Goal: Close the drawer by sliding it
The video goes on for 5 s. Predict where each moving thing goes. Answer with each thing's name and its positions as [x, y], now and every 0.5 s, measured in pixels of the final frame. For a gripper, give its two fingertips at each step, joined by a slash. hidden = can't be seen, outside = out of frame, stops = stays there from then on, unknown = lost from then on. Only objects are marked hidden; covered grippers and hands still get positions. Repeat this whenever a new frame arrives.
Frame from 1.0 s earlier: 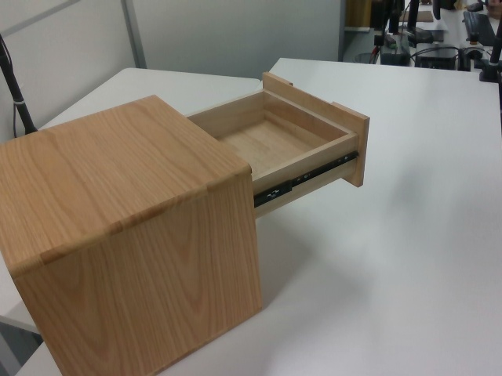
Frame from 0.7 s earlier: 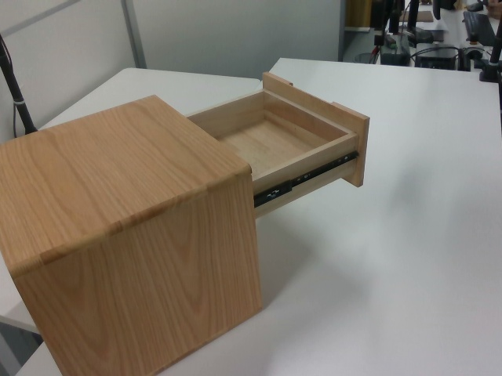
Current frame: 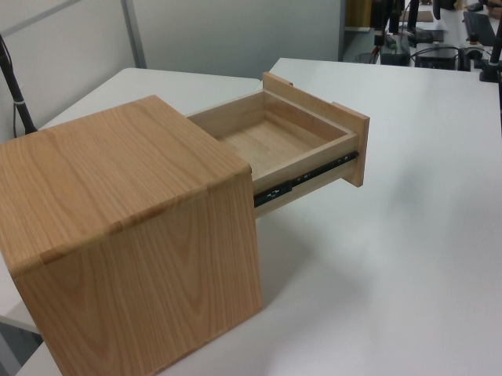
wooden drawer: [268, 146] [268, 146] [268, 146] [268, 146] [267, 147] [257, 151] [226, 164] [194, 178] [173, 187] hidden hidden
gripper: [395, 33]/[381, 45] [395, 33]/[381, 45] [392, 33]/[383, 47] [377, 55]/[382, 62] [355, 101]/[355, 101] [321, 122]/[321, 122] [291, 135]/[291, 135] [257, 147]/[257, 147] [233, 167]/[233, 167] [221, 177]/[221, 177] [214, 190]/[214, 190]

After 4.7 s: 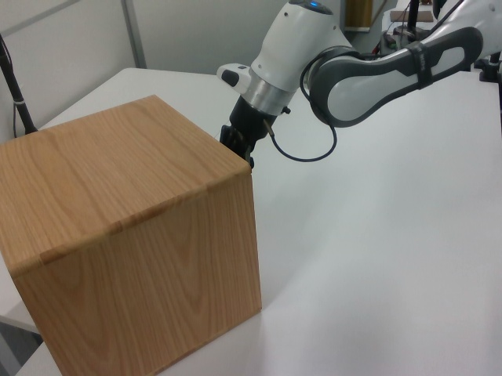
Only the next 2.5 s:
gripper: [217, 182]/[217, 182] [212, 192]/[212, 192] [247, 154]/[247, 154] [339, 83]/[339, 84] [377, 50]/[372, 63] [371, 63]/[362, 80]

